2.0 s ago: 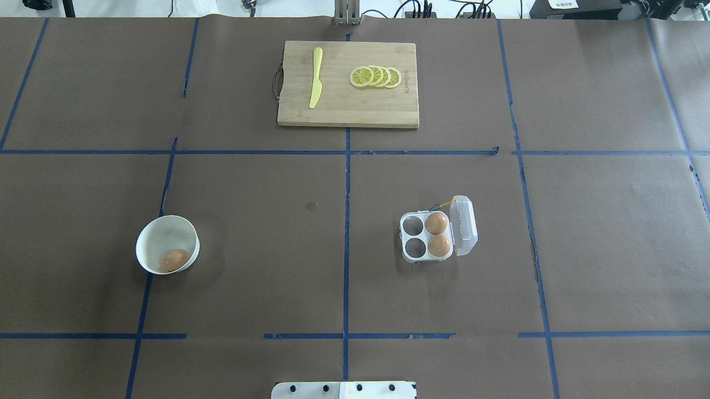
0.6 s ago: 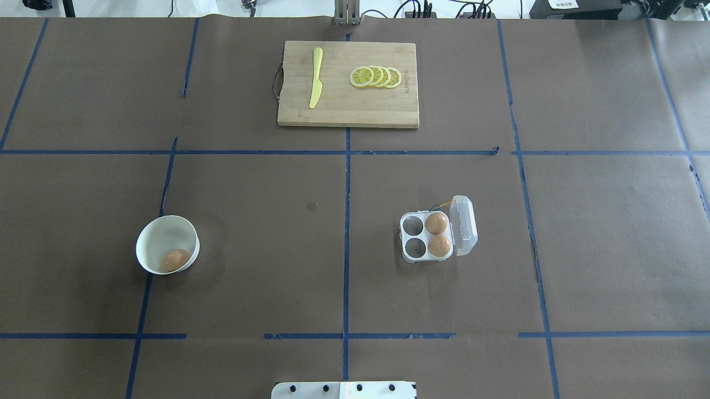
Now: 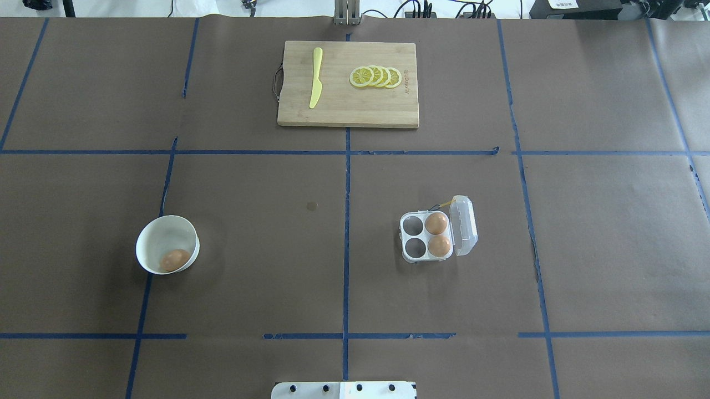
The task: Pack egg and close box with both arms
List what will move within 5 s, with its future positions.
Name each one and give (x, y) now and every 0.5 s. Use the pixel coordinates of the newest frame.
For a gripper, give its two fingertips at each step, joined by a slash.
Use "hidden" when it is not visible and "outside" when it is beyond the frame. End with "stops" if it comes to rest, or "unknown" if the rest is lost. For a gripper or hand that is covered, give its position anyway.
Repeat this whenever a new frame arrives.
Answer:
robot's left gripper: outside outside (21, 113)/(41, 148) (120, 174)/(135, 207) (151, 204)/(163, 235) (162, 219)/(172, 246) (171, 222)/(181, 247) (172, 223)/(181, 249) (170, 225)/(179, 251) (168, 229)/(177, 254) (172, 236)/(180, 262)

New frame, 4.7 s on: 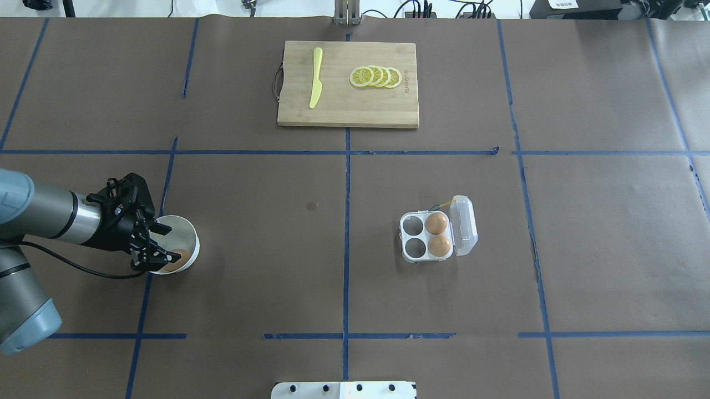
brown egg: (174, 259) (175, 258) (175, 256) (174, 254) (173, 251) (178, 242) (207, 207) (250, 182) (345, 196) (413, 226) (417, 236)
robot's left gripper: (170, 231)/(178, 257) (173, 238)/(181, 263) (173, 239)/(180, 263) (171, 240)/(179, 264) (172, 242)/(179, 262) (176, 239)/(182, 257) (184, 200)/(189, 220) (253, 163)/(256, 186) (345, 182)/(350, 206) (416, 215)/(424, 238) (424, 222)/(433, 243)

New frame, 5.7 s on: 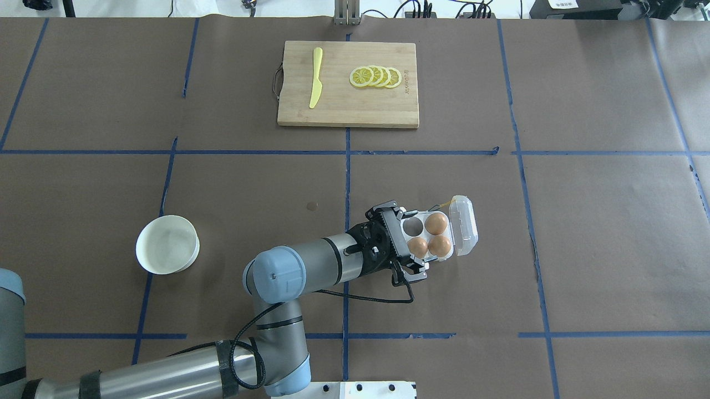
robot's left gripper: (416, 213)/(433, 254) (400, 179)/(420, 219) (294, 120)/(318, 157) (104, 45)/(137, 82) outside outside outside outside stops
robot's right gripper: outside outside outside outside outside outside (683, 153)/outside (574, 183)/(600, 184) (475, 209)/(475, 209) (407, 219)/(407, 219) (457, 193)/(457, 193)

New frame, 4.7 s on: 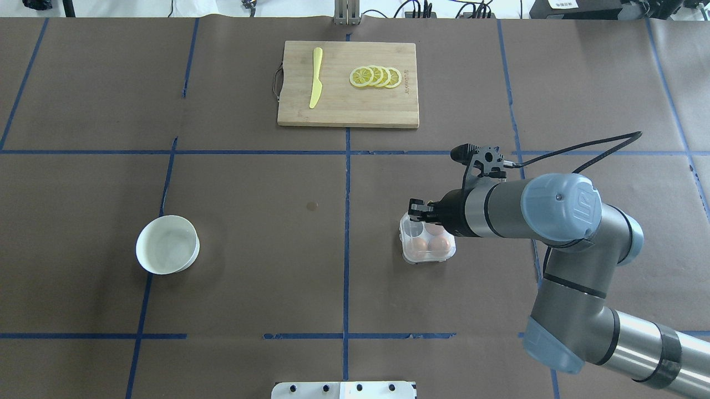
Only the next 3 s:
robot's right gripper: (414, 213)/(414, 213) (494, 183)/(494, 183) (650, 160)/(651, 160) outside outside outside outside

